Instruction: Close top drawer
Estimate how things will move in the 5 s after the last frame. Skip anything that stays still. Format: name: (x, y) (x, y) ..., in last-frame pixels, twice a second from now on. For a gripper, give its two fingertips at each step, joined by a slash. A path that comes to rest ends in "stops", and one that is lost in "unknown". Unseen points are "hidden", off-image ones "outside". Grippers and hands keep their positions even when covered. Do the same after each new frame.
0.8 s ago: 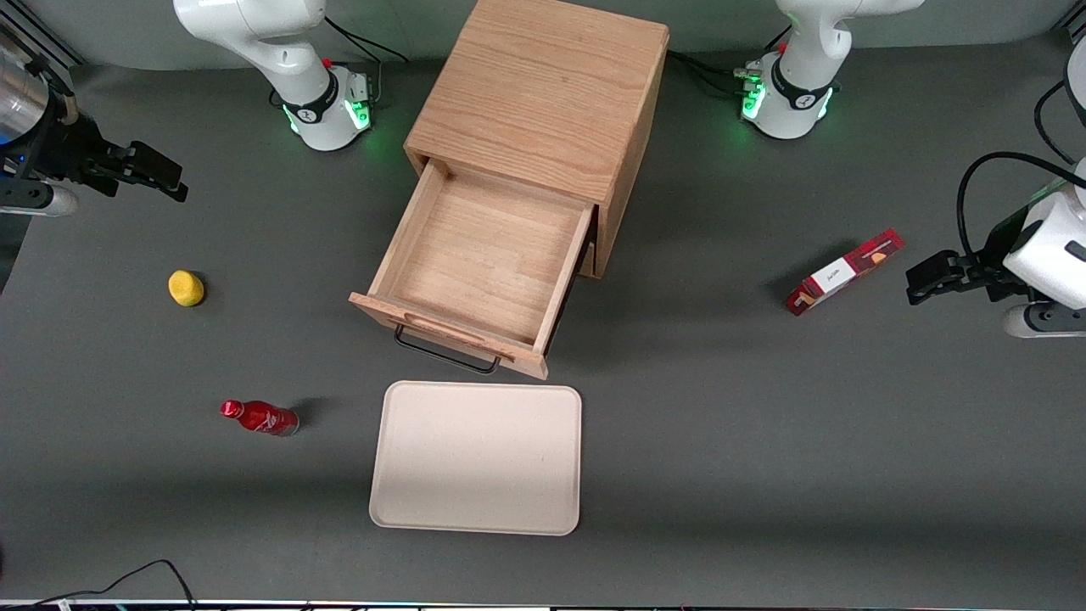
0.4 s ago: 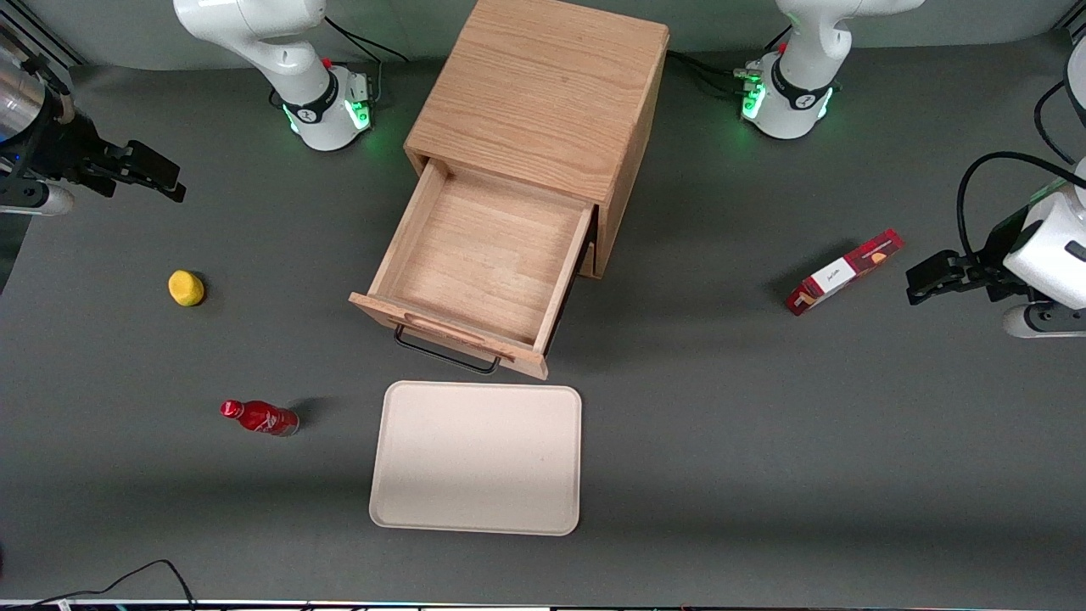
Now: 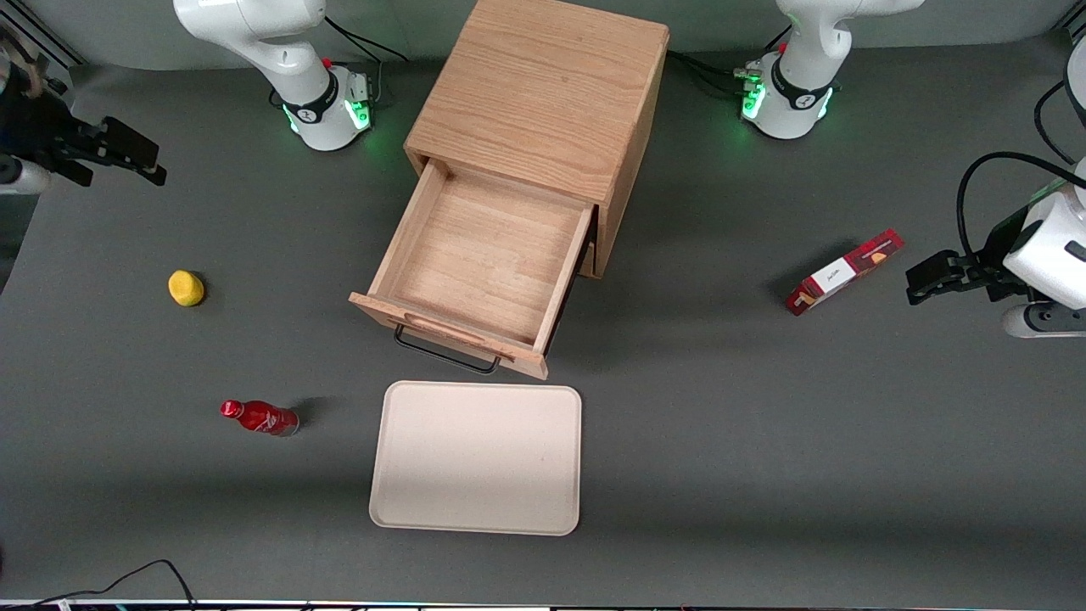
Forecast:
gripper: (96, 183)/(164, 182) (85, 175)/(153, 169) (143, 238)/(203, 216) (305, 357)/(356, 318) (347, 391)/(384, 338) (391, 406)/(419, 357) (401, 401)/(426, 353) (407, 394)/(431, 345) (414, 392)/(437, 343) (420, 392)/(443, 344) (429, 388)/(450, 340)

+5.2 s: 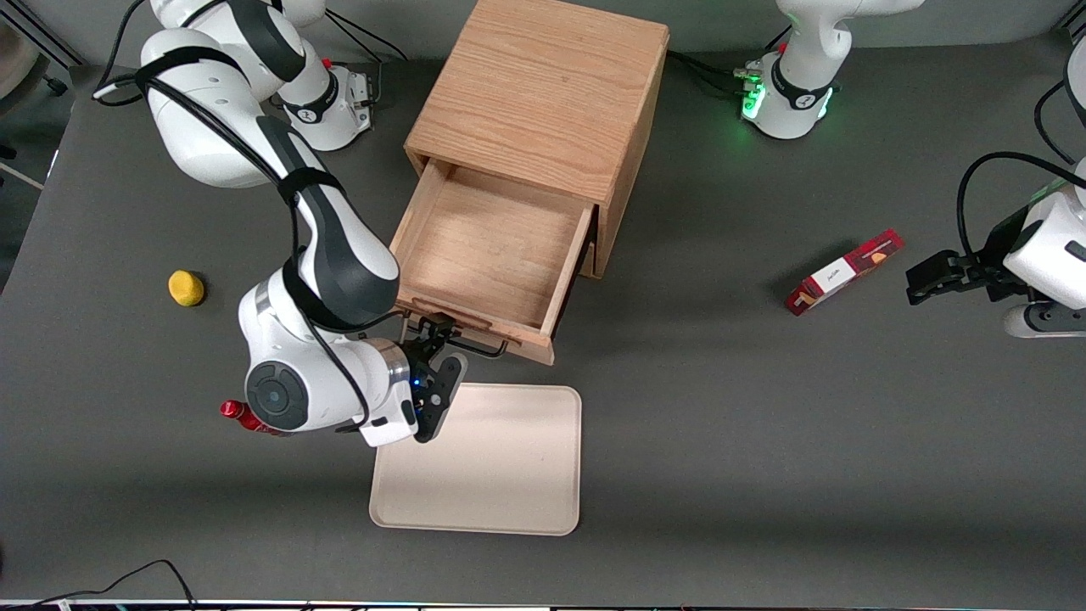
wooden top drawer: (487, 251) (497, 224) (507, 197) (514, 178) (523, 155) (529, 139) stops
gripper: (437, 382)/(457, 334) (462, 352)/(478, 302) (471, 322)/(485, 272) (480, 300)/(494, 250) (497, 281)/(510, 231) (507, 260)/(520, 211) (503, 257)/(516, 207) (500, 255)/(514, 204) (492, 256)/(506, 203) (456, 227)/(482, 167) (158, 189)/(229, 152)

